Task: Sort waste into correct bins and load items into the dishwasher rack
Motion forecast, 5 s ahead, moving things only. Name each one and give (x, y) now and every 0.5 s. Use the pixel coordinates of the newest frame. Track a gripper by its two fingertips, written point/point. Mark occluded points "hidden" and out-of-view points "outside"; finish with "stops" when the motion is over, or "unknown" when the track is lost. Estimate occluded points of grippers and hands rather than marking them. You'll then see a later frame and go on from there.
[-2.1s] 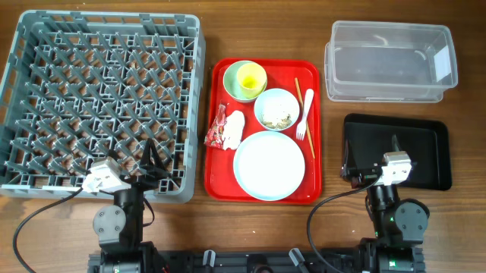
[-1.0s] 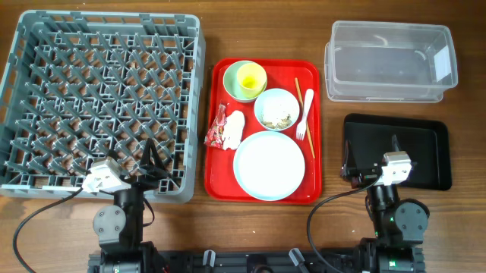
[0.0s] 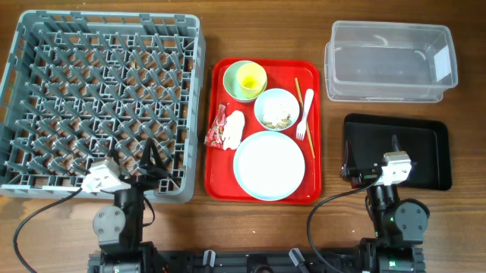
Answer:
robot's left gripper: (117, 148)/(150, 139) (168, 143)/(172, 161) (133, 140)/(164, 129) (179, 120)/(224, 113) (226, 101)/(268, 97) (240, 75)/(279, 77) (251, 57)/(284, 76) (257, 68)/(276, 80) (256, 61)/(276, 70) (107, 81)/(151, 61) (59, 123)/(90, 85)
robot's right gripper: (348, 140)/(391, 136) (348, 140)/(391, 136) (348, 140)/(391, 136) (348, 140)/(391, 136) (348, 140)/(391, 136) (348, 140)/(391, 136) (348, 140)/(391, 136) (348, 140)/(391, 136) (348, 140)/(391, 136) (348, 140)/(391, 136) (331, 149)/(349, 139)

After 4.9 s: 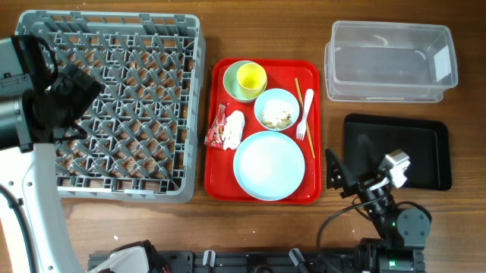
small light blue bowl: (276, 109) (276, 109) (276, 109) (276, 109) (277, 110) (277, 111) (281, 112) (324, 103) (371, 120) (396, 135) (393, 138)
rice and food scraps: (276, 114) (276, 114) (276, 114) (276, 114) (277, 114) (277, 116) (281, 117) (323, 108) (371, 124) (400, 142) (398, 157)
robot's right gripper: (329, 149)/(360, 136) (351, 131)/(366, 113) (259, 100)/(296, 84) (246, 125)/(270, 116) (252, 124)/(263, 119) (262, 122)/(262, 122) (272, 122)/(273, 122) (291, 103)/(291, 103) (390, 94)/(390, 94) (384, 120)/(384, 120) (405, 121)/(405, 121)

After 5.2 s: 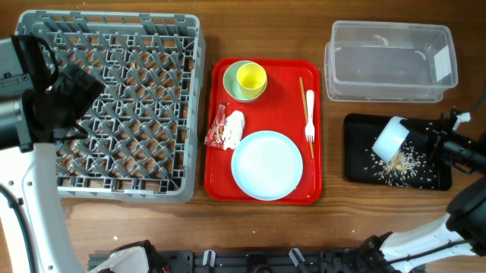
small light blue bowl: (391, 139) (397, 136) (403, 133) (407, 131) (406, 130) (367, 123) (302, 112) (289, 106) stops
robot's left gripper: (61, 123)/(91, 85) (61, 123)/(91, 85) (61, 123)/(91, 85) (61, 123)/(91, 85) (61, 123)/(91, 85) (61, 123)/(91, 85) (61, 123)/(91, 85) (61, 123)/(91, 85) (61, 123)/(91, 85) (91, 106)/(117, 69) (247, 100)/(282, 96)
robot's right gripper: (401, 122)/(401, 123) (418, 123)/(418, 123) (422, 118)/(422, 118) (425, 117)/(425, 117) (422, 116)/(421, 116) (387, 88)/(387, 89) (269, 102)/(269, 103) (258, 106)/(271, 106) (358, 48)/(394, 70) (426, 54)/(457, 86) (426, 54)/(457, 86)

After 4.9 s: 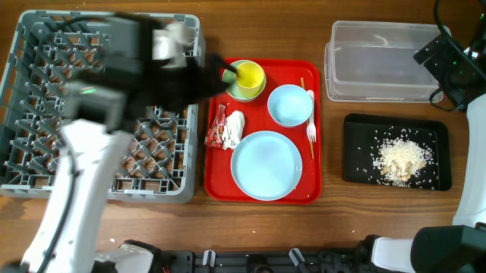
small light blue bowl: (289, 105) (289, 105) (289, 105) (289, 105) (286, 107) (279, 112) (279, 113) (266, 102) (177, 74) (114, 59) (110, 64)
robot's left gripper: (206, 89)/(240, 76) (282, 97)/(315, 111) (293, 105)/(316, 120) (291, 113)/(309, 125) (296, 118)/(302, 122) (298, 123)/(298, 123) (299, 128)/(300, 128) (293, 108)/(293, 108) (185, 43)/(185, 43) (119, 33)/(119, 33) (112, 43)/(112, 43)

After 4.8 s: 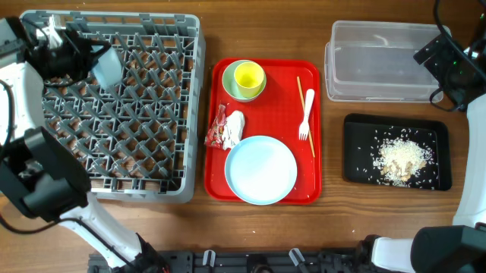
small light blue bowl: (107, 67) (115, 58) (116, 73) (105, 86) (102, 93) (102, 93) (103, 100) (103, 103) hidden (102, 100) (102, 100)
robot's left gripper: (111, 45)/(111, 45) (114, 39)/(114, 39) (116, 53)/(116, 53) (91, 86)/(90, 69) (66, 77)/(66, 76) (96, 61)/(96, 61) (101, 89)/(101, 89) (85, 101)/(85, 101) (177, 95)/(210, 80) (201, 116)/(241, 110) (83, 140)/(112, 104)
robot's right gripper: (426, 54)/(457, 86) (426, 54)/(457, 86) (426, 54)/(457, 86) (426, 54)/(457, 86) (426, 54)/(457, 86) (426, 54)/(457, 86) (426, 54)/(457, 86) (426, 54)/(457, 86) (426, 54)/(457, 86) (426, 54)/(457, 86) (424, 50)/(446, 87)

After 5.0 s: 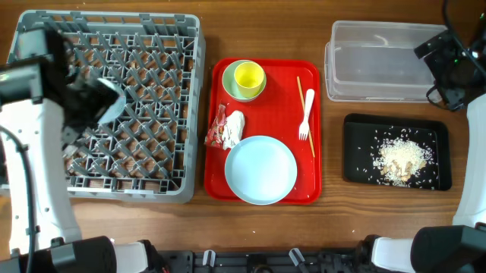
crumpled white napkin: (233, 130) (233, 130) (233, 130) (233, 130) (233, 130) (233, 130) (240, 113) (288, 75) (363, 54) (383, 80) (384, 80)
robot's left gripper: (83, 140)/(112, 104) (75, 144)/(102, 106) stops
robot's right gripper: (424, 50)/(446, 87) (271, 93)/(305, 102) (228, 124)/(246, 123) (231, 130)/(241, 130) (233, 126)/(244, 126) (235, 128)/(244, 128) (242, 131)/(242, 131) (294, 65)/(295, 66) (385, 26)/(402, 39) (292, 58)/(317, 65) (209, 126)/(234, 129)

